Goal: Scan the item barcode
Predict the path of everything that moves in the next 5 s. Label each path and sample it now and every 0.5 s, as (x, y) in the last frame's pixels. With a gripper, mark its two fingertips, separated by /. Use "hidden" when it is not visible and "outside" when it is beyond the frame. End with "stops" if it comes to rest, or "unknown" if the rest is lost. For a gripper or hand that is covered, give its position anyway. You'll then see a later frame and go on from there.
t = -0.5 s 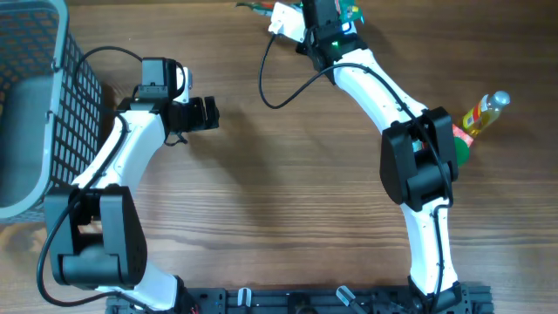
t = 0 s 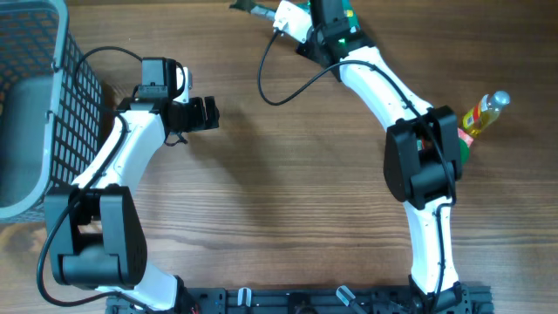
green 3M gloves packet: (296, 5) (329, 69) (361, 133) (366, 146) stops
robot's right gripper: (305, 28)/(305, 28) (323, 23)/(323, 22) (362, 149)/(367, 149) (357, 138)/(375, 138) (333, 100)/(372, 101) (332, 84)/(373, 85) (380, 45)/(435, 46) (481, 177)/(546, 176) (441, 156)/(498, 147) (401, 161)/(446, 158) (398, 162)/(446, 157)

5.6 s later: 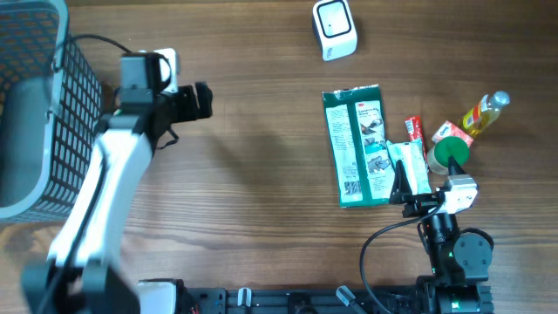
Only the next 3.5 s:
robot's left gripper: (167, 101)/(208, 96) (74, 101)/(141, 102) (74, 159)/(141, 163) (101, 155)/(162, 162) (142, 166)/(187, 163) stops

